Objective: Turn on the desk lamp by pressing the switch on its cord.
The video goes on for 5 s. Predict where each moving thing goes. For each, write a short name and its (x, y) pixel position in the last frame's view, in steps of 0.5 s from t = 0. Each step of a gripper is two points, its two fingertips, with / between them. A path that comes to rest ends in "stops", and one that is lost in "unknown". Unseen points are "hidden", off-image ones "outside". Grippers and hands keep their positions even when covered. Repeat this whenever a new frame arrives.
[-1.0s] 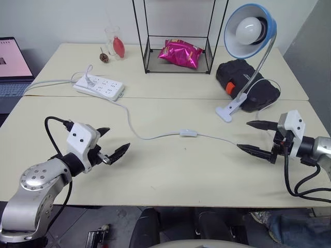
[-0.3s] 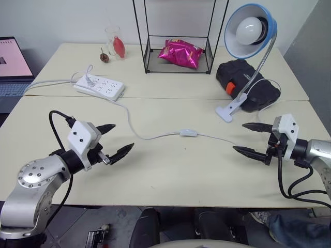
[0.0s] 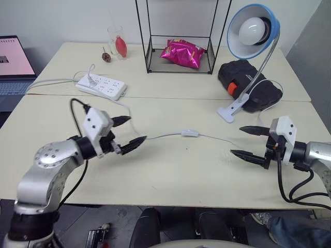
white inline cord switch: (189, 133) (189, 133) (189, 133) (189, 132) (190, 130) (191, 127) (193, 112) (193, 112) (192, 112) (191, 110) (189, 111)
left gripper: (131, 117)/(147, 136) (172, 119)/(182, 135) (180, 128)/(187, 142) (182, 127)/(188, 140) (184, 126)/(190, 136) (187, 124)/(191, 131) (189, 111)/(194, 118) (189, 110)/(193, 118) (188, 110)/(193, 117) (187, 109)/(191, 117) (185, 109)/(190, 117)
right gripper: (239, 129)/(230, 150) (232, 135)/(221, 154) (231, 135)/(217, 154) (230, 133)/(216, 153) (229, 132)/(215, 151) (228, 133)/(214, 152) (199, 134)/(197, 132) (192, 115)/(190, 109) (193, 112)/(191, 106) (191, 115)/(189, 110) (194, 120)/(192, 116)

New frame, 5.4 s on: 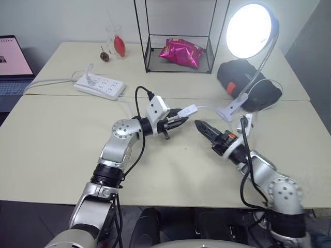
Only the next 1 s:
white inline cord switch: (187, 111) (186, 122) (185, 122)
left gripper: (184, 110)/(188, 117) (182, 120)/(187, 126) (178, 116)/(187, 130)
right gripper: (196, 123)/(194, 120) (217, 123)/(203, 137) (219, 123)/(206, 142)

